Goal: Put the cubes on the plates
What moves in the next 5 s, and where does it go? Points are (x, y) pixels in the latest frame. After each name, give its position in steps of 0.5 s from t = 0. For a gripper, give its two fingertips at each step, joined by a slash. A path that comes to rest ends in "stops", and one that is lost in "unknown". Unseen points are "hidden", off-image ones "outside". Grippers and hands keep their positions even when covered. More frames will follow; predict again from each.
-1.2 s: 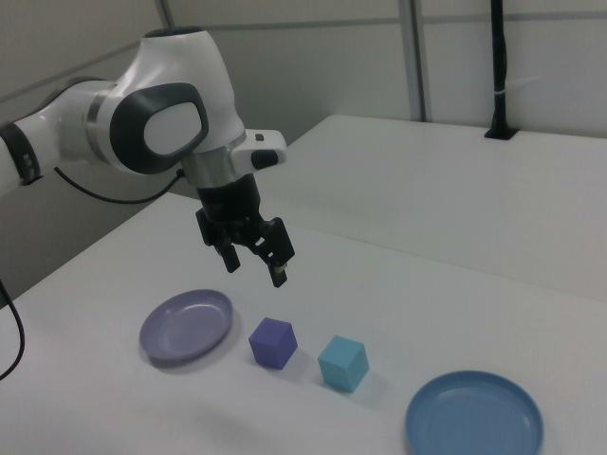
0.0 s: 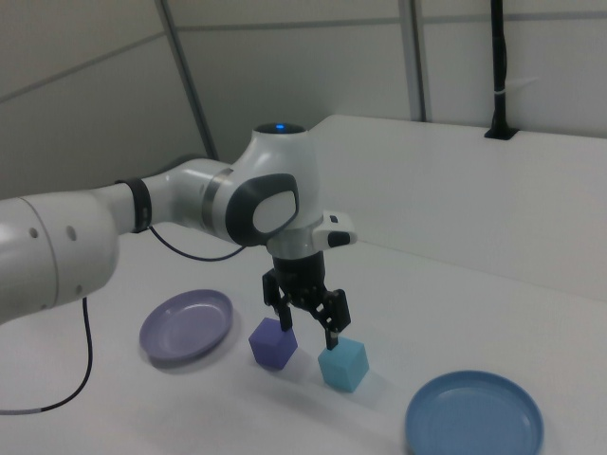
light blue cube: (343, 363) (343, 363) (343, 363) (362, 369) (406, 384) (449, 399) (475, 408) stops
gripper: (331, 346)/(289, 330) (344, 360)/(303, 346) (353, 373)/(313, 358) (356, 379)/(324, 362) (382, 353)/(361, 337) (485, 425)/(460, 399) (486, 424)/(450, 389) (443, 369)/(404, 340) (311, 327)/(274, 313) (282, 336)/(245, 327) (297, 357)/(263, 348)

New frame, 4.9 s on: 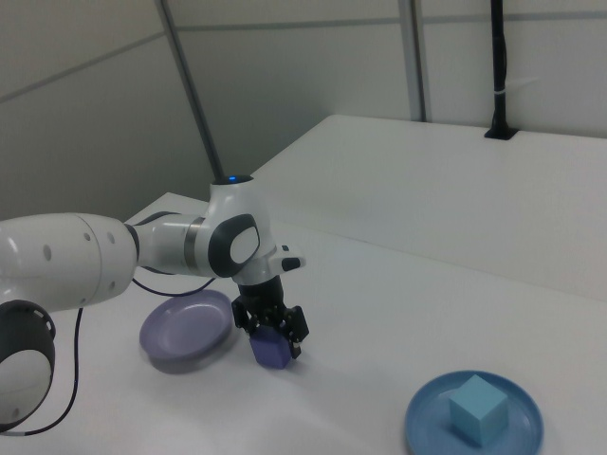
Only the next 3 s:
purple cube: (273, 343) (249, 325) (223, 318) (197, 322) (186, 324) stops
gripper: (296, 356)/(259, 347) (284, 343)/(262, 335) (209, 318)/(189, 312) (191, 315)/(167, 310) (197, 288)/(167, 283) (220, 263)/(190, 253) (280, 287)/(246, 270)

